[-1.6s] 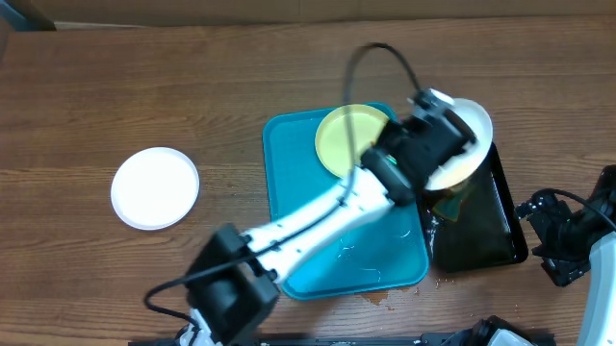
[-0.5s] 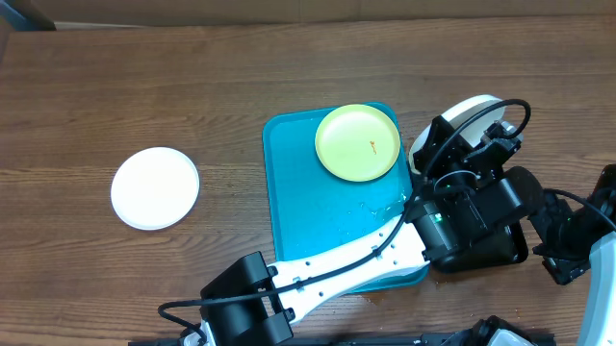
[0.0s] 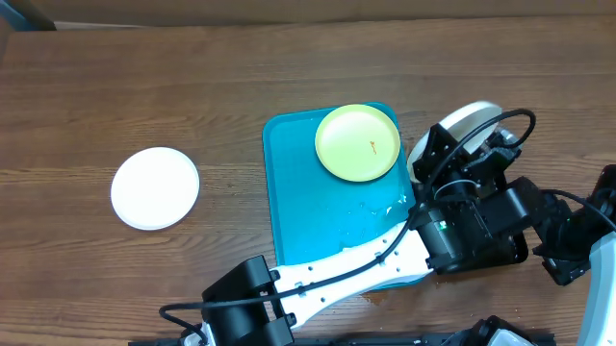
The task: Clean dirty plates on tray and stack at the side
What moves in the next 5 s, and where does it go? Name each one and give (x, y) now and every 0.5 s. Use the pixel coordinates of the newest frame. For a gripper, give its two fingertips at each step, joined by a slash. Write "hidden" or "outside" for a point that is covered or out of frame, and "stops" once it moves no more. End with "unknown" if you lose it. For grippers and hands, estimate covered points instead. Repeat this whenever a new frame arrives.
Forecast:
white plate: (455, 141) (398, 144) (341, 148) (231, 165) (161, 181) (155, 187) stops
yellow plate: (357, 142) (357, 142) (357, 142) (357, 142) (357, 142) (357, 142) (357, 142) (355, 159) (353, 176) (341, 185) (336, 189)
robot's left gripper: (436, 127)/(436, 128) (422, 132)/(422, 132) (338, 143)/(338, 143) (154, 177)/(154, 177) (106, 222)/(107, 221) (137, 211)/(150, 195) (274, 148)/(302, 152) (311, 156)/(330, 154) (312, 178)/(312, 178) (288, 210)/(303, 208) (288, 203)/(311, 200)
robot's right gripper: (517, 215)/(544, 262) (517, 215)/(544, 262) (517, 215)/(544, 262) (517, 215)/(544, 262) (517, 215)/(544, 262) (517, 215)/(544, 262) (504, 205)/(534, 247) (466, 199)/(500, 230) (458, 197)/(494, 225) (457, 187)/(486, 206) (443, 198)/(459, 209)

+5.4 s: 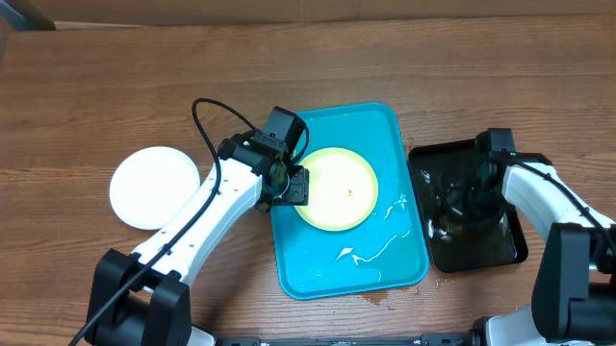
yellow plate: (336, 189) (335, 189) (335, 189) (335, 189) (335, 189) (336, 190) (339, 192) (341, 194) (345, 197) stops
green and yellow sponge: (452, 205) (459, 230) (460, 227) (458, 222) (455, 225) (457, 230) (459, 236) (449, 228) (392, 179) (338, 199) (364, 201)
robot's left gripper: (270, 194)/(302, 194) (267, 186)/(303, 186) (267, 187)/(303, 187) (268, 186)/(303, 186) (268, 183)/(306, 183) (279, 178)/(306, 179) (295, 187)/(296, 188) (301, 192)/(301, 192) (305, 195)/(305, 195) stops
robot's right gripper: (457, 219)/(457, 219) (455, 218)/(476, 233) (466, 226)/(471, 229) (463, 210)/(474, 217) (459, 228)/(461, 229) (451, 219)/(470, 231) (464, 224)/(464, 225) (468, 224)/(468, 224) (379, 173)/(379, 173) (345, 202)/(345, 202) (380, 204)/(381, 204)

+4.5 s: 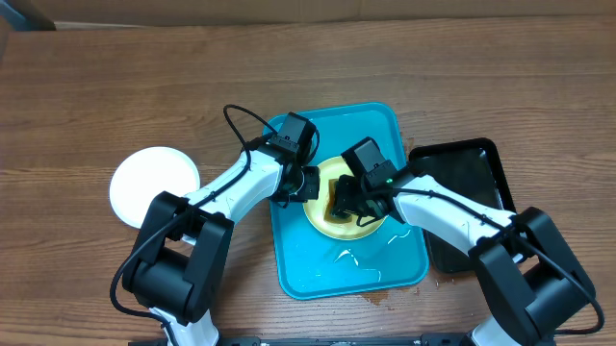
yellow plate: (346, 197) (347, 198) (349, 200) (345, 199) (340, 190) (406, 149) (434, 137) (449, 137) (448, 137) (444, 137) (440, 137)
green and yellow sponge: (338, 199) (364, 201) (390, 203) (443, 202) (450, 227) (458, 219) (459, 217) hidden hidden hidden hidden
robot's left gripper: (306, 194)/(306, 194) (308, 193)/(309, 193) (307, 199)/(307, 199) (302, 198)/(303, 198) (298, 187)/(298, 187) (349, 148)/(349, 148) (398, 130)/(398, 130) (432, 129)/(432, 129) (427, 123)/(427, 123) (412, 128)/(413, 128) (407, 121)/(407, 121)
robot's right gripper: (345, 202)/(345, 202) (380, 204)/(381, 204) (408, 202)/(408, 202) (455, 196)/(456, 196) (453, 205)/(478, 226) (505, 200)/(533, 243) (514, 211)/(542, 255) stops

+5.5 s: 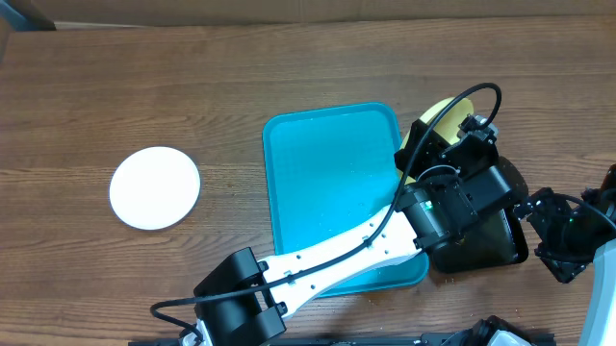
yellow plate: (437, 137) (348, 150) (198, 157) (134, 185) (143, 186) (153, 186) stops
robot's left gripper: (416, 122)/(416, 122) (326, 138)/(327, 138) (112, 170)/(113, 170) (113, 213)/(114, 213) (102, 202)/(120, 180) (192, 169)/(222, 165) (207, 186)/(241, 191) (174, 214)/(235, 227) stops
robot's right gripper: (513, 212)/(542, 256) (512, 211)/(541, 254) (510, 208)/(539, 251) (509, 209)/(538, 252) (506, 206)/(535, 246) (455, 204)/(486, 223) (402, 196)/(443, 197) (411, 199)/(457, 182) (411, 211)/(456, 197) (427, 203)/(479, 175) (448, 204)/(498, 197)

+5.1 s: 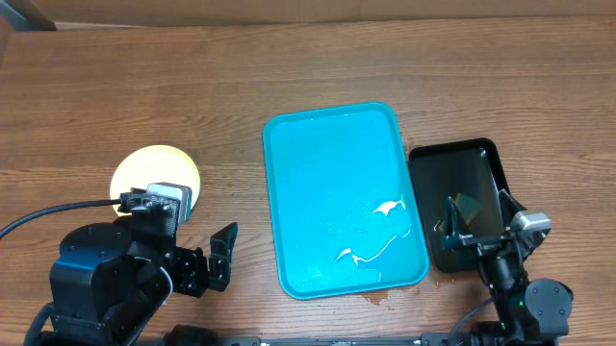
robot's left gripper: (174, 214)/(235, 227) (174, 214)/(235, 227) (174, 214)/(235, 227) (156, 209)/(219, 216) (158, 193)/(212, 193) (179, 196)/(226, 195) (185, 204)/(230, 201) stops

